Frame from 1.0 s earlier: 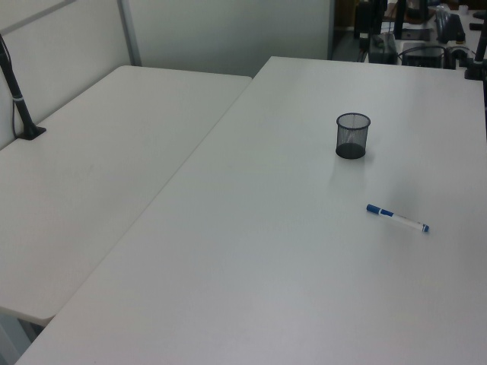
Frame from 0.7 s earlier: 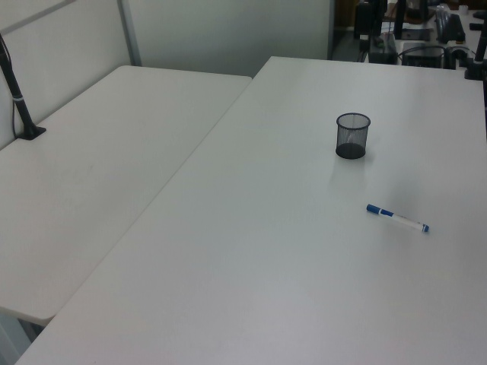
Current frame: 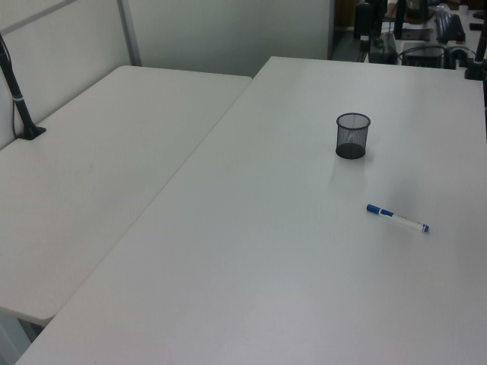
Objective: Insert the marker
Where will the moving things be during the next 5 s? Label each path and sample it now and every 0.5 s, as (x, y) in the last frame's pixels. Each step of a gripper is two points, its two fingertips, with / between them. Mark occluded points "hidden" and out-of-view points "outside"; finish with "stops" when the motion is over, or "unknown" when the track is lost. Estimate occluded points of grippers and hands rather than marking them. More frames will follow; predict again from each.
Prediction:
blue and white marker: (397, 217) (397, 217) (397, 217) (397, 217) (397, 217) (397, 218) (397, 218) (390, 200) (362, 127) (340, 95) (342, 91)
gripper: (375, 37)/(365, 51) (382, 68)/(383, 84) (379, 131)/(370, 151) (379, 171)/(373, 191) (370, 192)/(362, 208) (375, 202)/(366, 219) (373, 209)/(369, 215) (369, 203)/(365, 208) (337, 96)/(333, 99) (322, 67)/(317, 68) (328, 70)/(324, 73)

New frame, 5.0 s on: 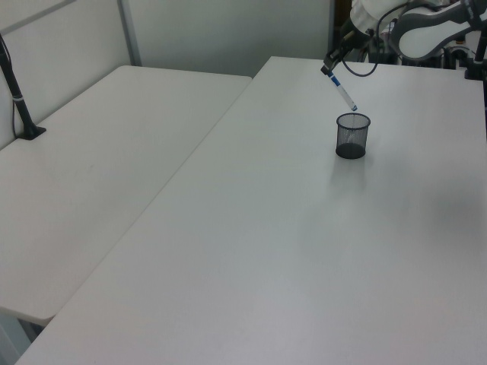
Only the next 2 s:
blue and white marker: (342, 90) (347, 101) (348, 126) (348, 130) (348, 131)
gripper: (327, 69)/(324, 72) (331, 81)/(328, 84) (330, 86)/(326, 90) (331, 84)/(325, 89) (350, 66)/(331, 81)

